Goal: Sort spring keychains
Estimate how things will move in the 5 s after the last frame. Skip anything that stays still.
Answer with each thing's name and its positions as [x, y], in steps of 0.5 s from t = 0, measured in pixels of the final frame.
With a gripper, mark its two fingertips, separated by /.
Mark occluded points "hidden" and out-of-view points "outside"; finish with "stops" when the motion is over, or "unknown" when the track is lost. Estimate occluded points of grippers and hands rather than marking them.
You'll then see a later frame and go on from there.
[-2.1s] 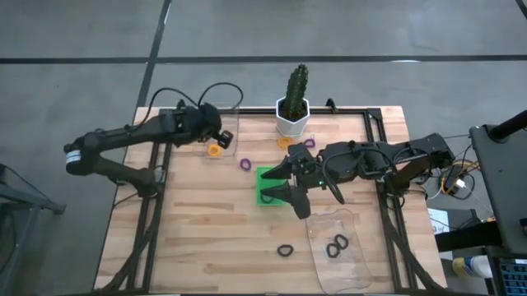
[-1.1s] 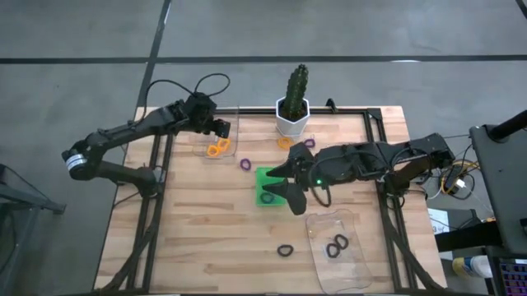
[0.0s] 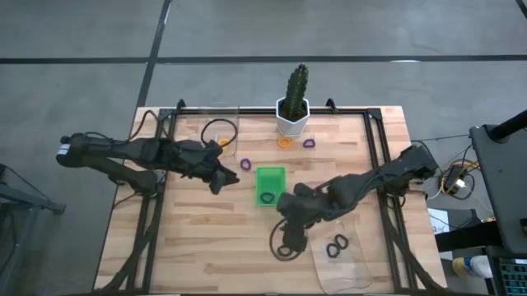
black spring keychain: [285, 250] hidden hidden hidden hidden hidden hidden hidden hidden hidden [333, 236]
robot's left gripper: [236, 174]/[239, 179] [227, 169]/[229, 173] [223, 166]/[223, 170] [223, 166]/[223, 170] [223, 166]/[223, 170] [223, 165]/[224, 169] [224, 166]/[224, 169] [225, 167]/[226, 171] [226, 168]/[227, 171] [226, 169]/[226, 173] [228, 170]/[228, 177]
robot's right gripper: [281, 230]/[285, 216] [283, 246]/[285, 233] [284, 252]/[286, 240] [285, 252]/[285, 241] [284, 244]/[285, 240] [278, 239]/[278, 238] [308, 243]/[308, 243] [336, 248]/[336, 248] [342, 241]/[342, 241] [334, 250]/[340, 239] [315, 223]/[321, 212]

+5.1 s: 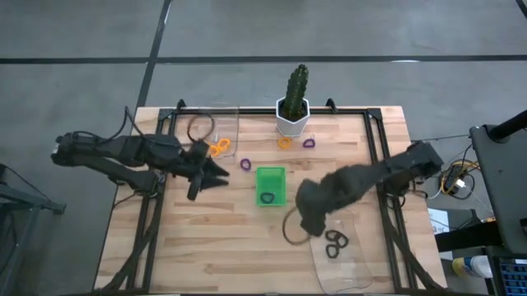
purple spring keychain: [245, 164] [245, 164] hidden hidden hidden hidden hidden hidden hidden hidden [275, 198]
robot's left gripper: [229, 176]/[228, 183] [238, 190]/[237, 199] [241, 175]/[239, 183] [241, 170]/[238, 177] [244, 164]/[241, 171] [245, 165]/[242, 172] [241, 172]/[241, 172] [260, 173]/[260, 173] [267, 190]/[267, 190] [269, 192]/[269, 196] [268, 191]/[269, 195]
robot's right gripper: [312, 217]/[318, 205] [308, 180]/[314, 170] [308, 186]/[313, 175] [304, 190]/[309, 178] [301, 190]/[307, 179] [299, 190]/[304, 179] [298, 188]/[304, 177] [297, 183]/[304, 172] [296, 177]/[304, 167] [295, 170]/[304, 160] [301, 164]/[307, 154]

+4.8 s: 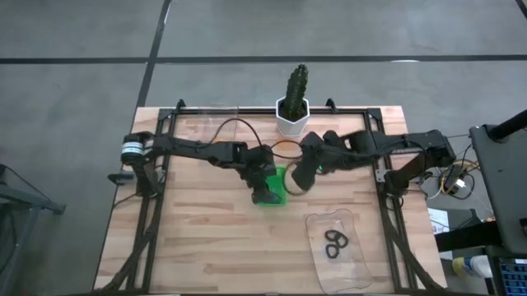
robot's left gripper: [268, 193]/[269, 197] [261, 179]/[261, 183] [243, 161]/[243, 166] [243, 159]/[242, 164] [243, 158]/[242, 163] stops
robot's right gripper: [297, 164]/[305, 154] [310, 161]/[312, 150] [306, 153]/[309, 143] [306, 149]/[311, 141] [306, 138]/[315, 140] [310, 145]/[320, 147] [311, 146]/[320, 149] [311, 143]/[320, 147] [314, 144]/[324, 147] [323, 152]/[333, 154] [317, 148]/[327, 151]

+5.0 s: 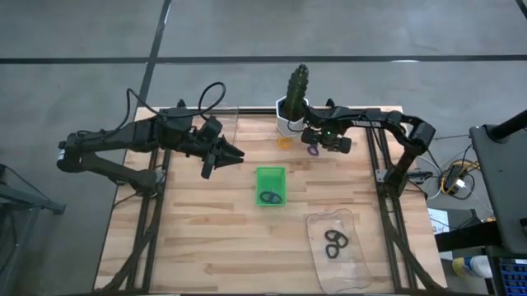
purple spring keychain: [313, 150] [312, 152] [314, 155] [312, 157] [313, 158] [305, 163] hidden hidden hidden [270, 193] [270, 193]
robot's left gripper: [243, 155]/[243, 160] [243, 155]/[243, 160] [244, 154]/[243, 159] [244, 154]/[244, 159] [244, 154]/[244, 159] [244, 154]/[243, 159] [243, 159]/[243, 164] [242, 159]/[242, 164] [243, 151]/[243, 157] [242, 142]/[244, 149] [240, 145]/[242, 150]
robot's right gripper: [317, 148]/[327, 151] [316, 152]/[326, 154] [318, 156]/[319, 156] [314, 160]/[319, 160] [315, 161]/[317, 161] [305, 164]/[305, 164] [278, 180]/[278, 180] [272, 193]/[277, 191] [276, 192]/[282, 187] [279, 160]/[283, 159] [283, 145]/[283, 145]

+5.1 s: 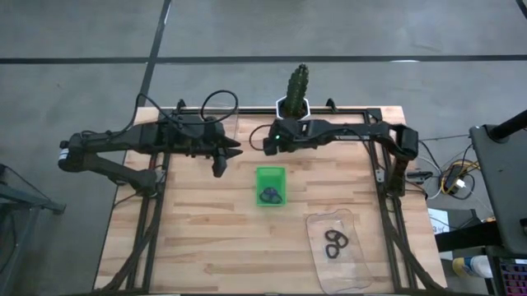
robot's right gripper: [280, 146]/[280, 146] [281, 146]/[281, 146] [284, 140]/[284, 140] [284, 145]/[284, 145] [285, 146]/[285, 146] [284, 150]/[285, 150] [293, 146]/[293, 146] [296, 150]/[296, 150] [296, 150]/[296, 150] [294, 146]/[294, 146] [292, 148]/[292, 147]

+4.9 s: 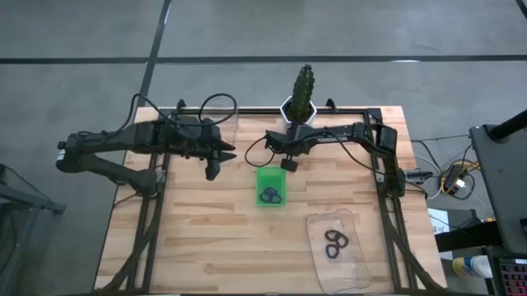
robot's right gripper: [292, 147]/[292, 146] [293, 156]/[293, 156] [294, 156]/[294, 156] [294, 152]/[294, 152] [294, 148]/[294, 148] [292, 151]/[292, 151] [297, 159]/[297, 159] [291, 146]/[291, 146] [295, 147]/[295, 147] [302, 158]/[302, 158] [299, 158]/[299, 158]

